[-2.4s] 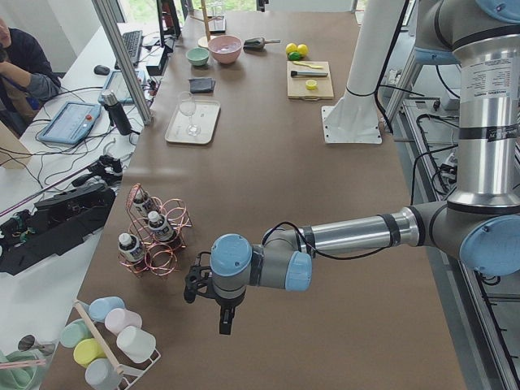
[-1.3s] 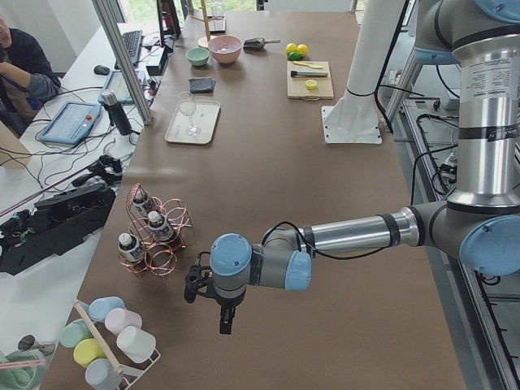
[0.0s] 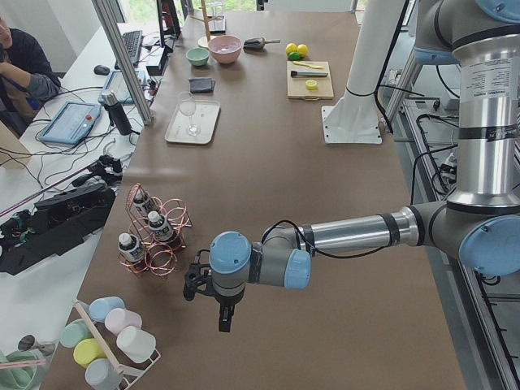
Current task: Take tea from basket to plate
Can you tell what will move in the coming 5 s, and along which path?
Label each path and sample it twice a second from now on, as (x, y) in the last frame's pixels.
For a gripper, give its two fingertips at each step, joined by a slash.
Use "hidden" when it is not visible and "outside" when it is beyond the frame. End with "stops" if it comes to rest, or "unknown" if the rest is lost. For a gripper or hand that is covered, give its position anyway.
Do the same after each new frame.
robot's left gripper: (226, 324)/(231, 292) (226, 324)/(231, 293) (226, 324)/(231, 292) (226, 317)/(231, 286) (225, 304)/(230, 273) (211, 269)/(216, 240) (203, 256)/(217, 231) (180, 240)/(209, 229) (155, 210)/(185, 208) (145, 186)/(178, 185) (121, 182)/(155, 179)

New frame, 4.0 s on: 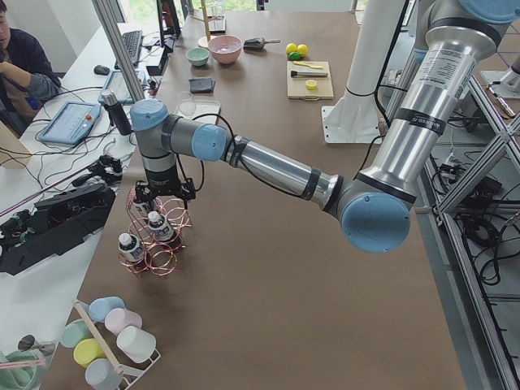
copper wire basket: (156, 233) (156, 233) (156, 233) (156, 233) (156, 233) (156, 233) (156, 233) (156, 232) (157, 231) (161, 219) (172, 197)
tea bottle with white cap: (147, 208) (147, 208) (147, 208) (147, 208) (147, 208) (147, 208) (147, 208) (147, 207) (147, 207) (151, 194) (165, 171)
tea bottle with white cap: (164, 231) (164, 231) (164, 231) (164, 231) (164, 231) (164, 231) (164, 230) (165, 229) (166, 228) (171, 216) (183, 192)
tea bottle with white cap: (134, 252) (134, 252) (134, 252) (134, 252) (134, 252) (134, 252) (134, 251) (134, 251) (133, 250) (138, 237) (151, 210)
robot's left gripper: (154, 209)/(185, 208) (145, 186)/(178, 185) (121, 182)/(154, 179) (110, 184)/(141, 186) (115, 190)/(143, 192) (117, 195)/(143, 197) (119, 198)/(141, 201) (126, 200)/(138, 201) (129, 198)/(136, 199) (132, 184)/(139, 185) (151, 151)/(158, 152)

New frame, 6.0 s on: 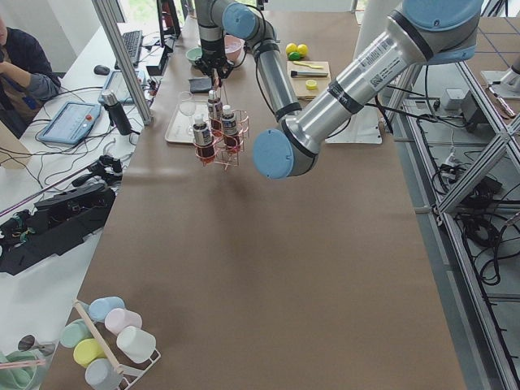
copper wire basket: (221, 134) (235, 126) (249, 118) (262, 110) stops
tea bottle with white cap: (215, 110) (229, 104) (243, 97) (256, 90) stops
tea bottle with white cap: (230, 128) (244, 120) (258, 112) (271, 104) stops
tea bottle with white cap: (204, 139) (220, 131) (235, 123) (250, 115) stops
robot's left gripper: (214, 87)/(220, 88) (235, 77)/(240, 77) (252, 70)/(257, 71) stops
robot's right gripper: (263, 7)/outside (256, 18)/(258, 10) (250, 30)/(250, 24) (241, 30)/(240, 26) (234, 34)/(229, 29) (236, 43)/(228, 39) (245, 58)/(235, 53) (257, 63)/(247, 57) (263, 75)/(253, 68) (262, 78)/(252, 70) (256, 78)/(247, 71)

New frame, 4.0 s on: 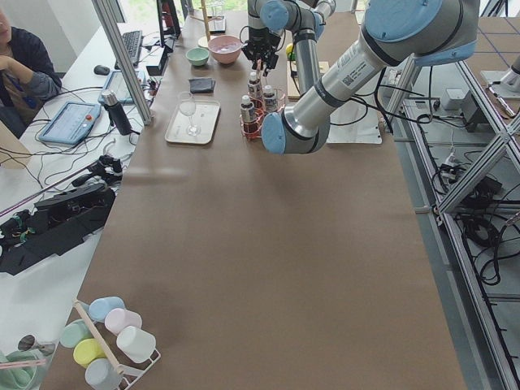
tea bottle with white cap: (255, 90) (255, 90) (255, 90) (254, 89) (253, 84) (252, 79) (248, 71) (240, 60) (231, 51) (212, 53) (196, 60)
robot's right gripper: (263, 76)/(253, 68) (262, 78)/(252, 70) (256, 78)/(247, 71) (254, 79)/(248, 74) (250, 70)/(247, 67) (247, 59)/(243, 56) (243, 50)/(240, 47) (237, 37)/(234, 34) (224, 32)/(221, 29) (205, 34)/(203, 31) (186, 41)/(185, 37)

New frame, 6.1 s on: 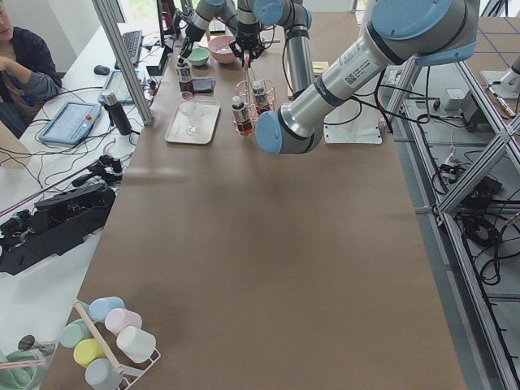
copper wire basket: (254, 105) (227, 113) (210, 134) (195, 164) (180, 196) (165, 228) (162, 232) (160, 235) stops
tea bottle with white cap: (185, 79) (188, 87) (190, 93) stops
tea bottle with white cap: (261, 100) (236, 109) (220, 131) (205, 161) (190, 192) (176, 223) (172, 228) (169, 231) stops
tea bottle with white cap: (241, 115) (213, 123) (196, 147) (178, 179) (160, 213) (143, 246) (139, 251) (136, 254) stops
robot's left gripper: (243, 67)/(248, 68) (220, 69)/(226, 70) (198, 87)/(204, 88) (176, 124)/(183, 125) (153, 159)/(161, 160) (135, 188)/(143, 189) (129, 203)/(137, 204) stops
robot's right gripper: (179, 60)/(179, 57) (181, 68)/(181, 64) (185, 75)/(185, 71) (186, 77)/(186, 70) (185, 63)/(186, 52) (200, 28)/(203, 17) (225, 26)/(227, 15) (244, 22)/(247, 14) (256, 16)/(259, 11) (260, 10)/(263, 6) (261, 4)/outside

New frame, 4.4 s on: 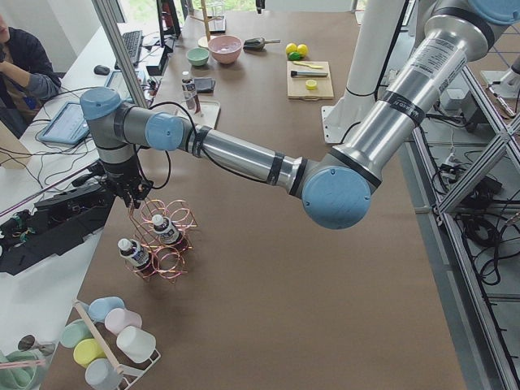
robot's left gripper: (131, 206)/(138, 207) (131, 206)/(138, 207) (132, 204)/(140, 205) (122, 201)/(152, 202) (127, 205)/(159, 202) (151, 229)/(182, 217) (189, 266)/(209, 242) (210, 278)/(220, 250) (220, 282)/(224, 253) (225, 284)/(228, 255) (225, 283)/(228, 254)
robot's right gripper: (260, 11)/(263, 6) (261, 5)/(265, 0) (260, 8)/(266, 1) (260, 10)/(265, 3) (269, 5)/outside stops

